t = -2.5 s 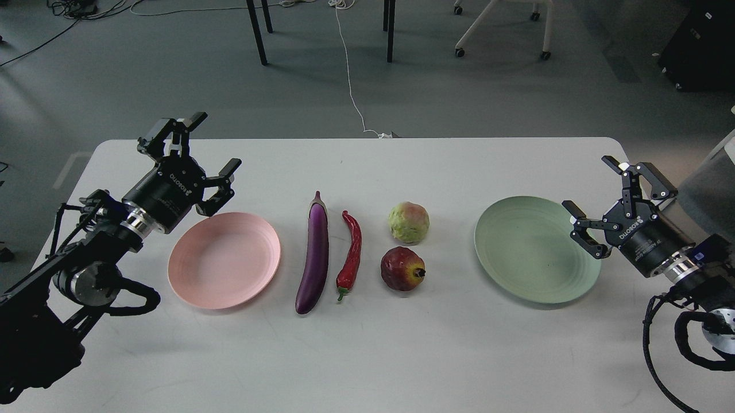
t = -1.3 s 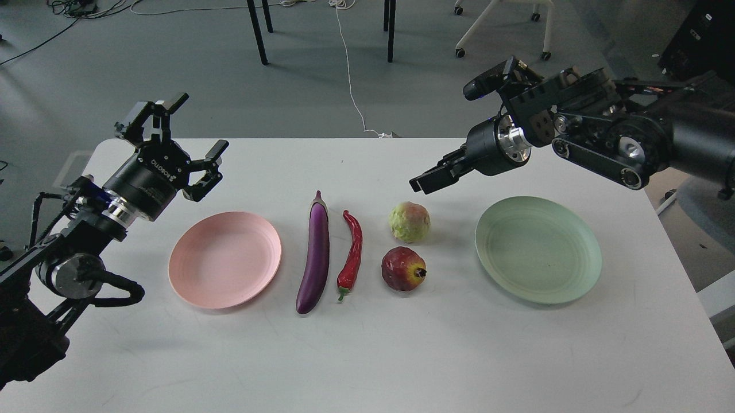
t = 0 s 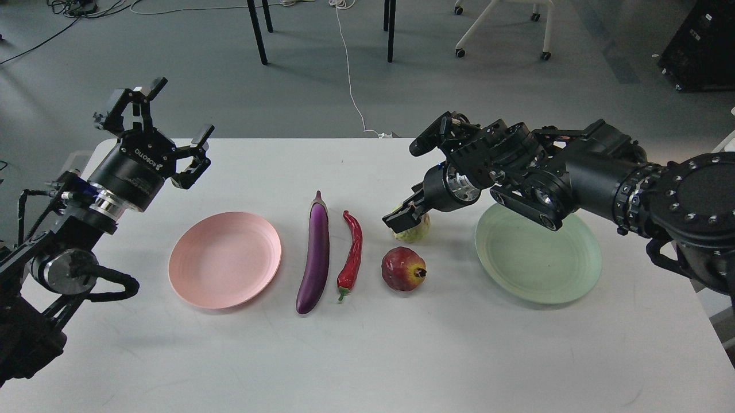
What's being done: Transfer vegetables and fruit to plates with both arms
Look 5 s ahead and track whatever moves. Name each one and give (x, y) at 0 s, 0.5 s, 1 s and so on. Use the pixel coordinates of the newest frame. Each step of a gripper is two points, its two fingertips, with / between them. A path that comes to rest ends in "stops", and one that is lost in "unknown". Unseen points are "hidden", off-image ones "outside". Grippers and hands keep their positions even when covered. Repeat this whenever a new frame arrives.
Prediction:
green-pink round fruit: (409, 223) (448, 211) (502, 196) (556, 180) (576, 211) (538, 220) (552, 224) hidden hidden hidden (552, 224)
red pomegranate: (403, 268) (403, 268) (403, 268) (403, 268) (403, 268) (403, 268) (403, 268) (403, 268) (403, 268) (455, 248) (529, 219)
robot's right gripper: (388, 224)/(415, 196) (398, 223)/(415, 206) (416, 195)/(426, 185) (552, 177)/(565, 167) (567, 209)/(585, 197) (544, 219)/(575, 197) (461, 210)/(487, 183) (398, 267)/(418, 233) (382, 278)/(396, 251) (402, 250)/(409, 238) (515, 216)/(524, 204)

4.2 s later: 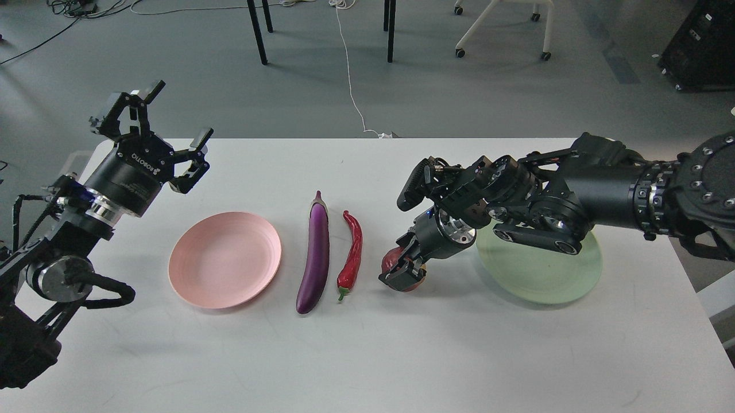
red pomegranate: (403, 268) (477, 239) (532, 227) (531, 260) (514, 252) (503, 253) (502, 245) stops
robot's left gripper: (164, 85)/(211, 128) (163, 82)/(210, 126) (186, 84)/(230, 130) (183, 83)/(227, 129) (175, 78)/(220, 125) (188, 73)/(236, 119) (229, 89)/(261, 135) (334, 197)/(305, 189) (332, 220)/(297, 203) (327, 227)/(290, 218) (329, 238)/(293, 230)
robot's right gripper: (387, 276)/(396, 257) (425, 218)/(432, 206) (531, 232)/(544, 218) (535, 238)/(563, 212) (548, 75)/(565, 103) (609, 51)/(574, 104) (582, 68)/(537, 110) (616, 105)/(568, 141) (636, 118)/(587, 152) (654, 125)/(604, 160) (661, 126)/(611, 161)

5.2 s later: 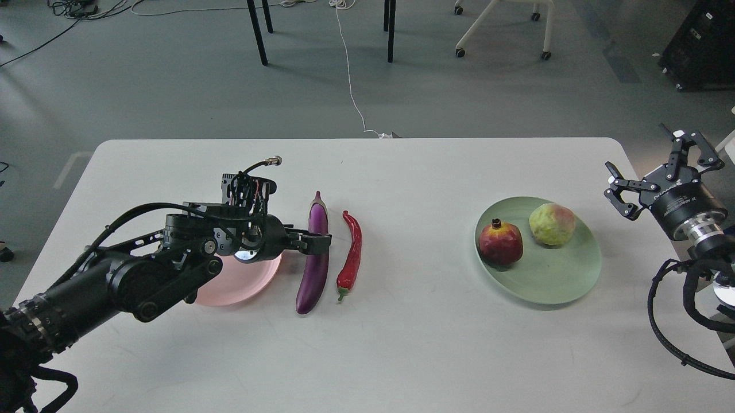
purple eggplant: (315, 254) (303, 249) (250, 193) (237, 215) (224, 237) (228, 244) stops
red chili pepper: (350, 256) (350, 256) (350, 256) (350, 256) (350, 256) (350, 256) (350, 256) (350, 256) (310, 225) (265, 240) (255, 247)
robot's left gripper: (327, 244)/(298, 238) (324, 243)/(313, 243) (263, 187)/(252, 189) (232, 226)/(198, 231) (269, 187)/(231, 189) (372, 232)/(334, 219) (368, 257)/(333, 244) (359, 260)/(352, 257) (341, 235)/(335, 232) (258, 235)/(246, 232) (282, 207)/(244, 206)
robot's right gripper: (661, 127)/(611, 162) (665, 126)/(615, 161) (665, 126)/(615, 161) (670, 128)/(620, 163) (677, 128)/(626, 164) (683, 135)/(632, 170) stops

